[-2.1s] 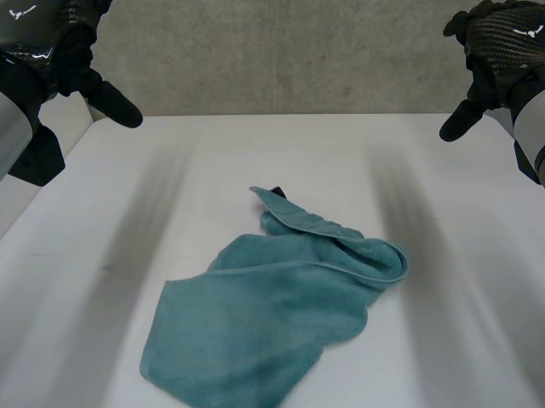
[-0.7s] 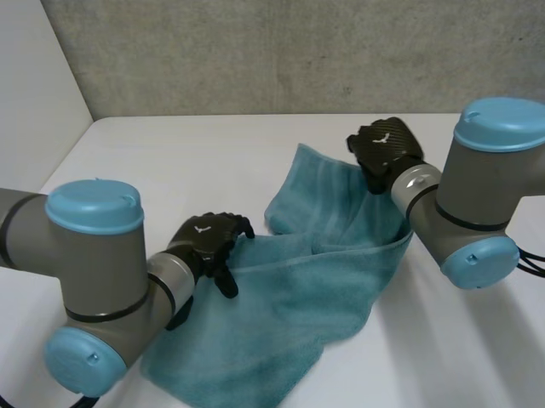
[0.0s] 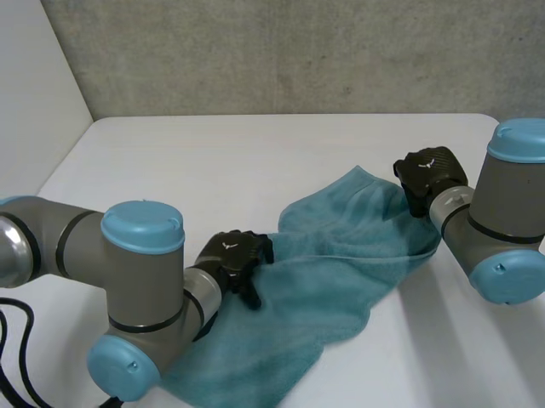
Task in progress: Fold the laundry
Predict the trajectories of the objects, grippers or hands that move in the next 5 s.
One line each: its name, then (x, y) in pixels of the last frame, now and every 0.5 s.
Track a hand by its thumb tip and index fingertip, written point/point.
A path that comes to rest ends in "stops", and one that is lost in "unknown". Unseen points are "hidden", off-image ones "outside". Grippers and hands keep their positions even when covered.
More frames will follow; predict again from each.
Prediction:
teal towel: (294, 286) (298, 272) (332, 117) (322, 230) (302, 217) (300, 216) (294, 202) (296, 215) (295, 212) (298, 217) (299, 206)
left hand: (256, 305)/(270, 260) (246, 235)/(259, 210) (145, 49)/(157, 21) (163, 240)/(177, 214) (146, 129)/(161, 114) (142, 119)/(156, 105) (130, 104)/(145, 90) (135, 117)/(147, 106) (130, 113)/(141, 103) (135, 162)/(146, 151) (136, 196)/(145, 181)
right hand: (416, 212)/(402, 185) (417, 167)/(405, 143) (456, 75)/(467, 53) (460, 244)/(438, 181) (449, 266)/(434, 194) (411, 323)/(390, 260) (431, 288)/(425, 247) (426, 321)/(410, 276) (417, 306)/(408, 275) (456, 262)/(446, 238) (495, 206)/(484, 186)

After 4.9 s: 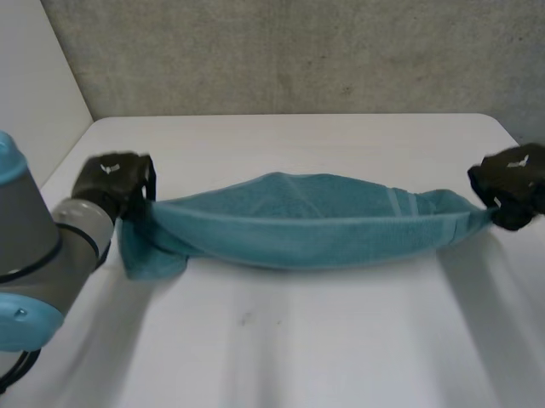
teal towel: (302, 224) (283, 136) (271, 87) (287, 188) (288, 186) (289, 197) (294, 177) (299, 87) (301, 117) (298, 150) (296, 183)
left hand: (142, 212)/(152, 199) (111, 129)/(118, 109) (95, 92)/(101, 65) (136, 239)/(146, 208) (103, 230)/(110, 197) (53, 169)/(62, 141) (73, 201)/(88, 175) outside (111, 135)/(119, 113) (119, 151)/(128, 128) (127, 166)/(136, 142)
right hand: (497, 221)/(485, 202) (487, 144)/(478, 119) (476, 106)/(469, 76) (458, 222)/(452, 193) (484, 213)/(485, 182) (529, 201)/(517, 169) (535, 228)/(519, 210) outside (476, 143)/(470, 112) (461, 155)/(454, 128) (445, 166)/(437, 143)

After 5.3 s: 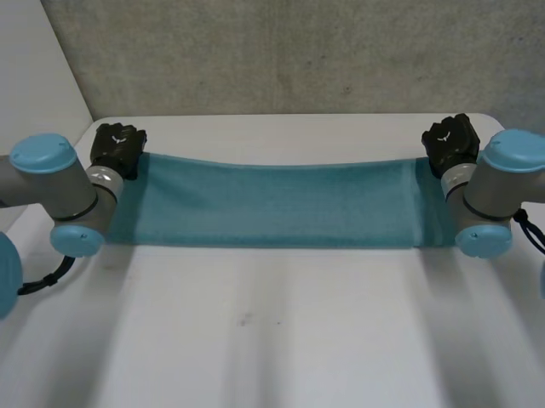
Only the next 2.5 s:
teal towel: (294, 203) (301, 212) (301, 212) (301, 212) (349, 216) (353, 220)
left hand: (132, 175)/(141, 151) (140, 182)/(154, 114) (141, 201)/(152, 116) (158, 232)/(163, 146) (155, 233)/(161, 147) (149, 228)/(154, 141)
right hand: (436, 173)/(427, 153) (447, 183)/(436, 129) (477, 217)/(467, 161) (486, 243)/(479, 218) outside (457, 143)/(446, 122)

